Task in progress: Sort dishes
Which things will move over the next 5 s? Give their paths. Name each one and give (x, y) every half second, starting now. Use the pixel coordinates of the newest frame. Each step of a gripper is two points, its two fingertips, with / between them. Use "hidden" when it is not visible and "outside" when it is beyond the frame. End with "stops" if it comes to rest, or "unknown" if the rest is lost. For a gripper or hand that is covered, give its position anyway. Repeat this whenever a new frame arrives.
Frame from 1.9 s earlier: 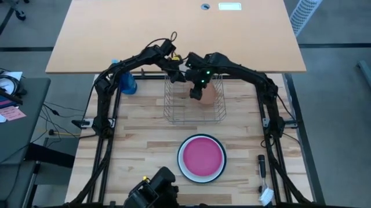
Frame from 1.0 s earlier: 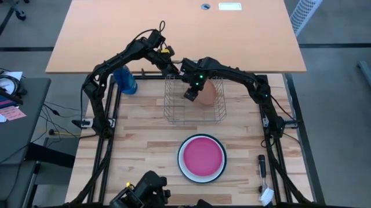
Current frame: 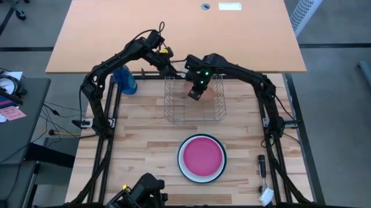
small terracotta plate: (199, 90) (201, 91) (202, 92) (203, 92) (204, 92) (204, 91) (203, 90) (199, 87) (194, 89) (192, 84) (195, 74)
left gripper: (180, 78)/(183, 73) (180, 78)/(182, 73) (179, 78)/(181, 73) (178, 79)/(181, 73) (177, 79)/(180, 74) (177, 79)/(179, 74) (176, 80)/(179, 74) (173, 77)/(174, 70) (171, 72)/(170, 66) (170, 68)/(169, 61) (172, 63)/(170, 57)
right gripper: (203, 91)/(207, 88) (203, 91)/(207, 88) (203, 92)/(206, 89) (202, 92)/(206, 90) (202, 92)/(205, 89) (201, 92)/(204, 89) (202, 91)/(205, 89) (200, 90)/(206, 89) (194, 94)/(199, 93) (195, 90)/(198, 89) (201, 81)/(203, 80)

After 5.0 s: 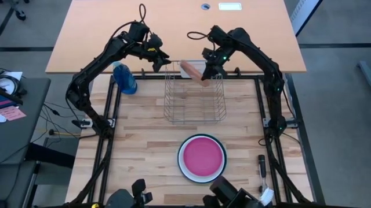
small terracotta plate: (195, 73) (194, 76) (194, 75) (194, 76) (195, 77) (196, 80) stops
left gripper: (172, 62)/(170, 57) (175, 61)/(173, 54) (179, 66)/(177, 57) (183, 74)/(182, 64) (186, 79)/(186, 69) (187, 80)/(188, 70) (188, 80)/(189, 71) (189, 81)/(190, 71) (190, 81)/(192, 72) (190, 81)/(192, 76) (190, 81)/(192, 78)
right gripper: (201, 80)/(203, 79) (201, 83)/(204, 81) (201, 83)/(203, 81) (201, 83)/(203, 82) (201, 85)/(203, 84) (202, 87)/(204, 86) stops

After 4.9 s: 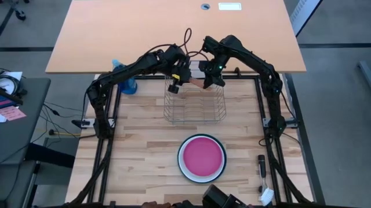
small terracotta plate: (197, 83) (197, 82) (199, 78) (201, 73) (201, 69) (200, 70) (199, 75) (197, 80) stops
right gripper: (203, 89)/(205, 88) (203, 88)/(206, 86) (203, 81)/(206, 79) (203, 70)/(207, 69) (208, 54)/(210, 52) (214, 40)/(215, 37) (214, 45)/(214, 42) (215, 49)/(215, 46) (215, 51)/(216, 48) (215, 53)/(216, 50) (216, 54)/(216, 51)

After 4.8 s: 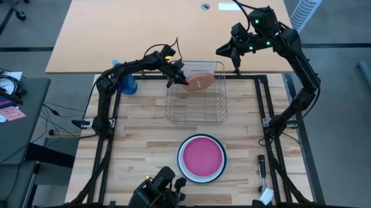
small terracotta plate: (198, 82) (199, 78) (200, 75) (200, 75) (199, 79) (199, 81) (199, 80) (200, 74) (200, 77) (201, 78) (202, 80)
right gripper: (216, 54)/(216, 51) (216, 54)/(216, 51) (216, 54)/(216, 51) (216, 54)/(216, 51) (216, 54)/(216, 51) (216, 54)/(216, 51) (216, 54)/(216, 51) (217, 55)/(217, 52) (220, 58)/(220, 56) (222, 66)/(224, 65) (225, 74)/(227, 73)

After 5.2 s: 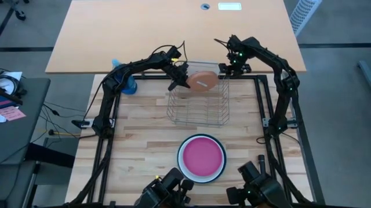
wire dish rack: (198, 94) (199, 94) (202, 95) (203, 96) (204, 97) (205, 97) (205, 97) (205, 97) (204, 96) (201, 94) (201, 94)
left gripper: (190, 88)/(189, 86) (190, 88)/(189, 86) (191, 85)/(190, 83) (191, 83)/(190, 81) (192, 83)/(191, 81) (193, 84)/(192, 82) (194, 86)/(192, 83) (193, 87)/(192, 85) (192, 88)/(191, 85) (191, 84)/(190, 79) (182, 84)/(182, 78)
right gripper: (226, 77)/(228, 77) (225, 77)/(228, 77) (225, 77)/(227, 77) (222, 75)/(225, 74) (221, 74)/(224, 73) (221, 74)/(224, 73) (221, 74)/(224, 73) (221, 74)/(223, 73) (220, 72)/(223, 72) (223, 68)/(226, 66) (229, 70)/(228, 65)

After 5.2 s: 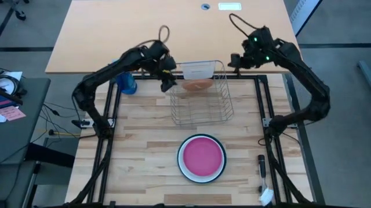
left gripper: (177, 85)/(177, 78) (177, 115)/(181, 113) (176, 126)/(182, 124) (174, 138)/(182, 135) (174, 131)/(182, 129) (174, 127)/(181, 126) (174, 125)/(181, 123) (171, 125)/(178, 123) (170, 139)/(176, 136) (175, 151)/(180, 148) (183, 158)/(186, 155)
right gripper: (233, 72)/(229, 65) (235, 117)/(237, 112) (229, 124)/(232, 120) (223, 132)/(228, 129) (222, 126)/(227, 124) (221, 123)/(226, 122) (220, 123)/(225, 121) (222, 127)/(227, 124) (221, 143)/(224, 139) (218, 155)/(220, 150) (216, 161)/(216, 155)

